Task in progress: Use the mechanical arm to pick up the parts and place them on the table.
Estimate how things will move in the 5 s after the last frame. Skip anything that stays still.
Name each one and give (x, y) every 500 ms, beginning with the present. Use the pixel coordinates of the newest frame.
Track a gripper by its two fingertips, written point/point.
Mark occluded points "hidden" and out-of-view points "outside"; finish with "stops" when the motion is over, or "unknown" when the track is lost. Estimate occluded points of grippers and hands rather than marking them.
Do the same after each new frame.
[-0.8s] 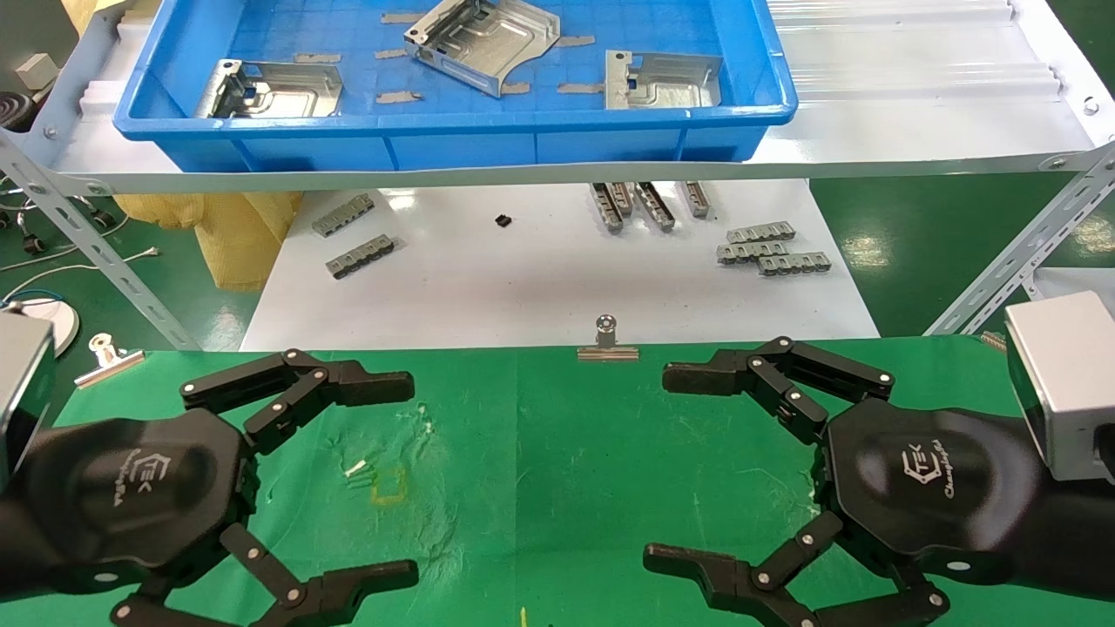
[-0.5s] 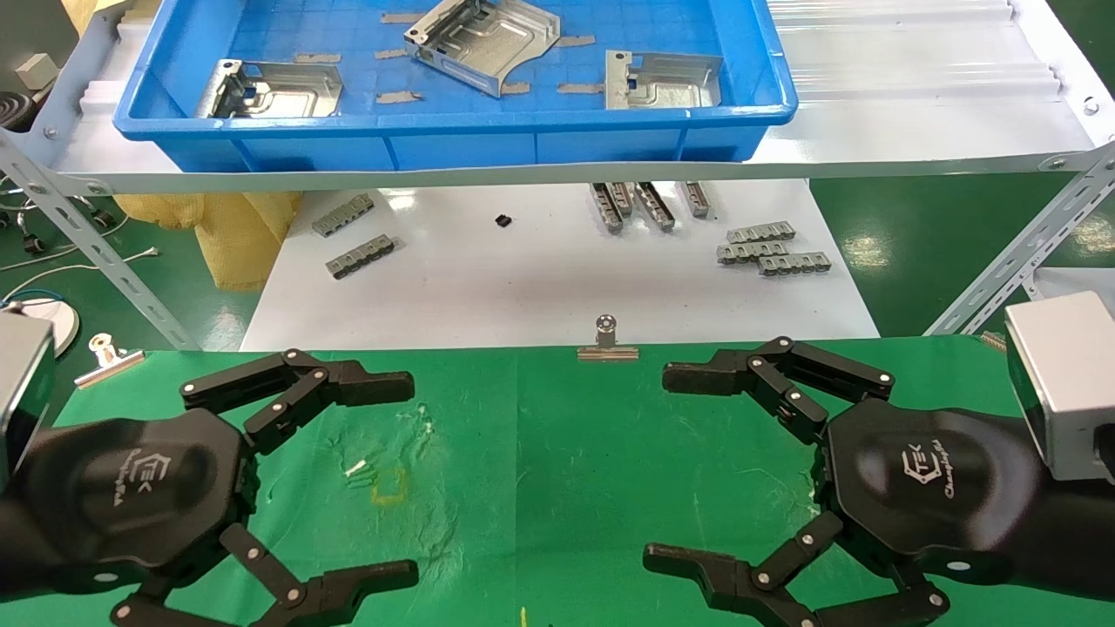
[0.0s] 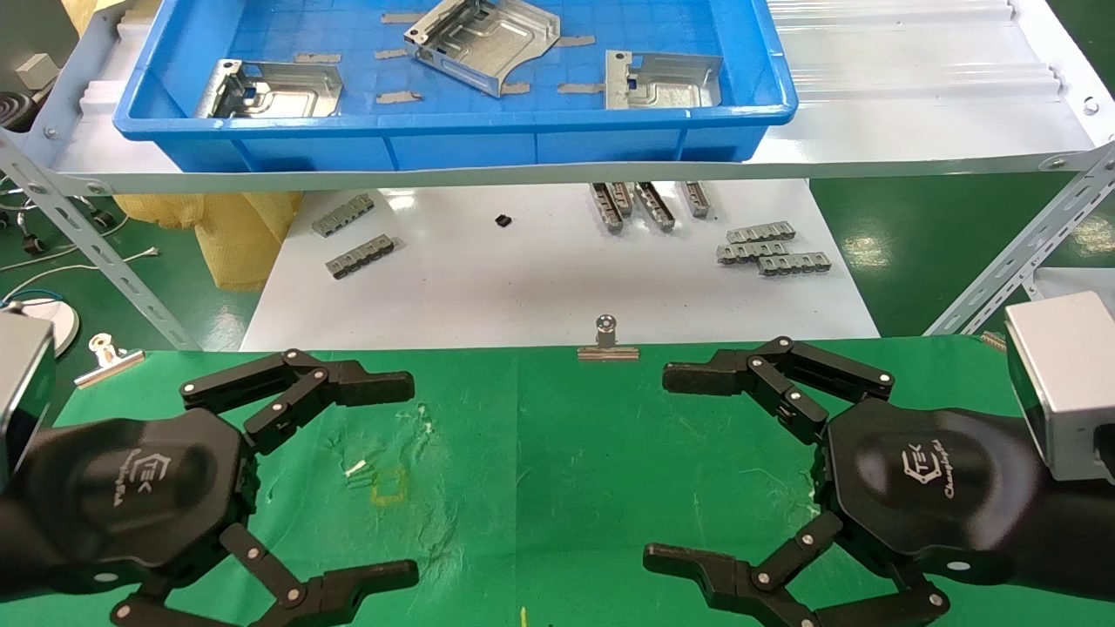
left gripper: (413, 385)/(416, 571) (413, 385)/(416, 571) (413, 385)/(416, 571) (413, 385)/(416, 571) (418, 388)/(423, 571) (494, 168)/(482, 243) (525, 33)/(506, 42) (497, 25)/(484, 36) (484, 20)/(472, 30) (474, 15)/(463, 25) outside
right gripper: (664, 376)/(645, 557) (660, 380)/(641, 552) (643, 404)/(630, 516) (625, 428)/(618, 479) (624, 446)/(622, 462) (624, 446)/(622, 462) (624, 446)/(622, 462) (624, 446)/(622, 462) (624, 446)/(622, 462) (624, 446)/(622, 462) (625, 436)/(619, 470)

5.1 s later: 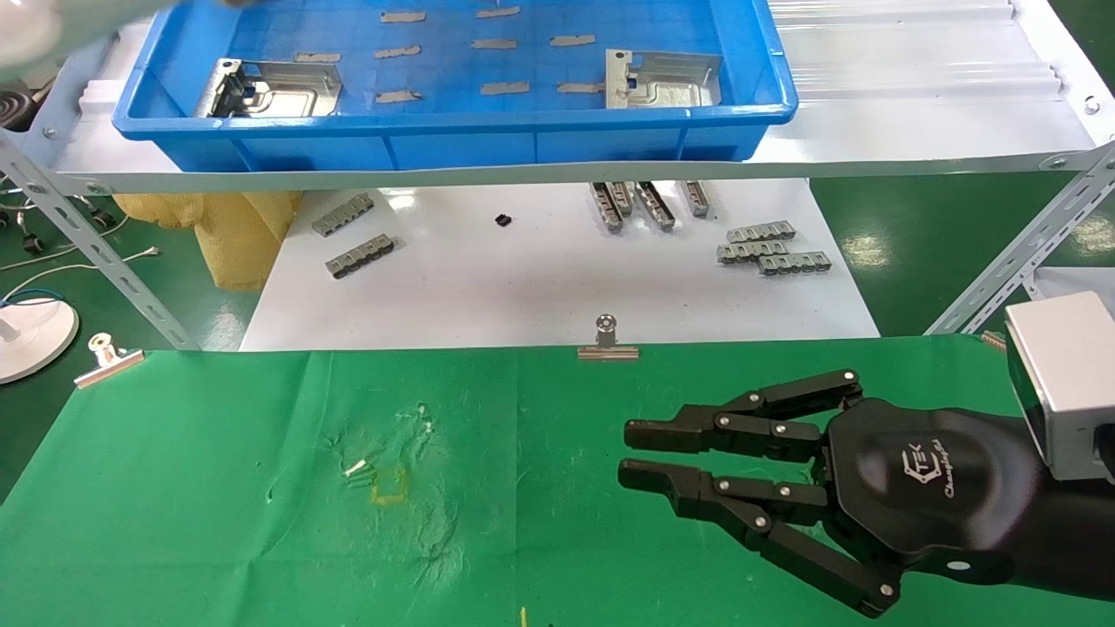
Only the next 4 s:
left gripper: outside outside outside (416, 427)/(413, 453) (404, 399)/(407, 438) (391, 372)/(402, 423) (382, 348)/(399, 412) (386, 337)/(407, 419) (390, 326)/(415, 425)
right gripper: (625, 434)/(618, 472) (638, 415)/(627, 500) (651, 395)/(636, 529) (664, 376)/(645, 557) stops

